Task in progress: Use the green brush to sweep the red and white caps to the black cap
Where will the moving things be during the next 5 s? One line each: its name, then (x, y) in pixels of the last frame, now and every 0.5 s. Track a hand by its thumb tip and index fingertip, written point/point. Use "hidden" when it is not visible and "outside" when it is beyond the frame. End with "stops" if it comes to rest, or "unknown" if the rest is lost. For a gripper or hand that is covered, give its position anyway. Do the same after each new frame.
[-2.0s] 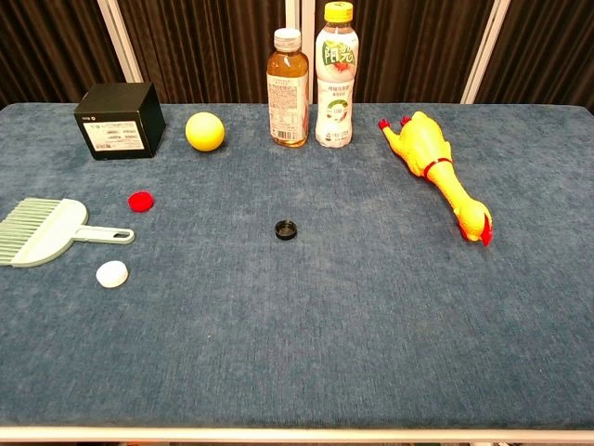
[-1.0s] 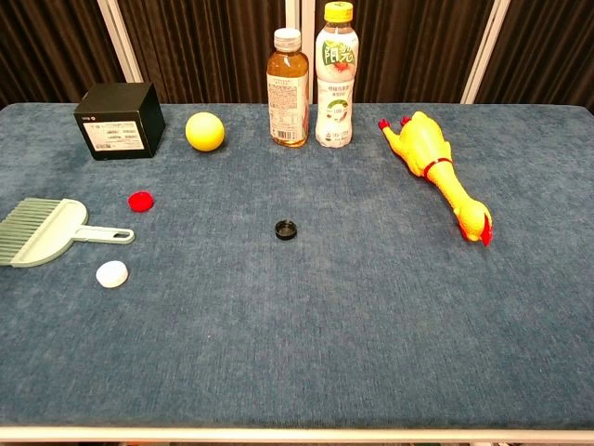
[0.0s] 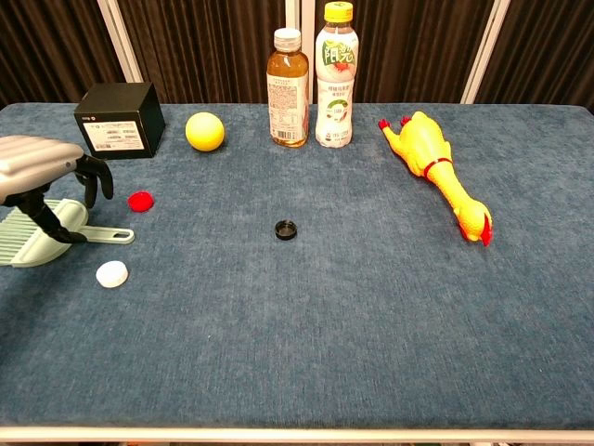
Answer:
green brush: (50, 232) (50, 232) (48, 233) (48, 238) (46, 222) (64, 187) (112, 168) (143, 174) (178, 197) (199, 197) (196, 191)
red bottle cap: (140, 202) (140, 202) (140, 202) (140, 202) (140, 202) (140, 202) (140, 202) (140, 202) hidden (191, 227) (196, 229)
robot hand: (84, 239)/(109, 196) (88, 250)/(112, 210) (95, 246)/(110, 221) (97, 245)/(106, 224) (94, 221)/(103, 200) (112, 177)/(120, 154) (152, 151)/(159, 129) (181, 157)/(188, 138) (216, 181)/(225, 163) (229, 176)/(238, 157) (222, 165)/(230, 145)

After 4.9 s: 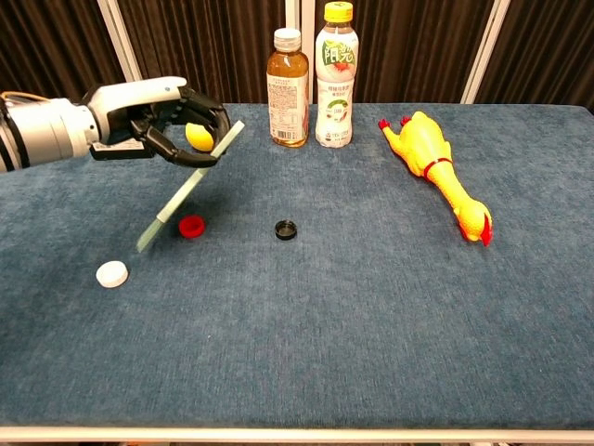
green brush: (188, 188) (225, 204) (233, 174) (139, 180) (107, 206) (111, 225) (148, 209) (121, 216) (181, 219) (249, 206) (270, 188)
red bottle cap: (191, 227) (215, 238) (239, 246) (239, 246) (239, 246) (239, 246) (239, 246) (239, 246) (243, 245) (265, 242) (289, 242)
white bottle cap: (112, 274) (112, 274) (112, 274) (112, 274) (111, 274) hidden (150, 264) (150, 264) (166, 260) hidden (265, 237)
robot hand: (214, 162)/(223, 142) (253, 177)/(260, 159) (256, 141)/(261, 118) (159, 141)/(157, 123) (129, 164)/(122, 148) (136, 181)/(128, 167) (174, 165)/(165, 151) (149, 171)/(140, 158) (210, 173)/(200, 159) (284, 165)/(277, 150) (307, 145)/(300, 124)

